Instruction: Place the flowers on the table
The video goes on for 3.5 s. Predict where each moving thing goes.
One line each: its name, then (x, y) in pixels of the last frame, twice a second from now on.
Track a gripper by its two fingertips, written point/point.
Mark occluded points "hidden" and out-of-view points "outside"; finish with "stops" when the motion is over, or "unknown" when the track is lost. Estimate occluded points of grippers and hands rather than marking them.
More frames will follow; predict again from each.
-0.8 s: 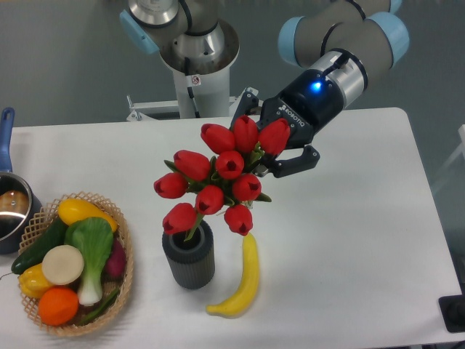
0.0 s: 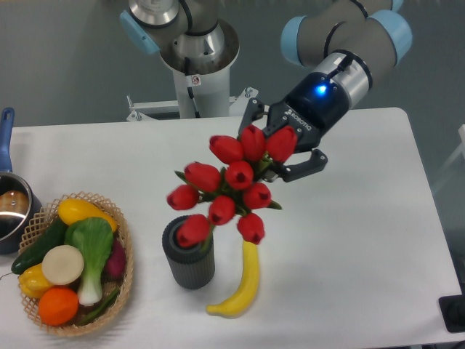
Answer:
red tulip bouquet: (232, 183) (276, 209) (319, 235) (332, 230) (330, 225) (326, 222) (322, 227) (323, 231)
gripper: (246, 185)/(227, 168) (293, 212)/(272, 200) (333, 221)/(312, 215) (348, 215)/(331, 211) (339, 211)/(324, 207) (336, 208)/(321, 204) (329, 211)/(312, 206) (353, 207)/(313, 196)

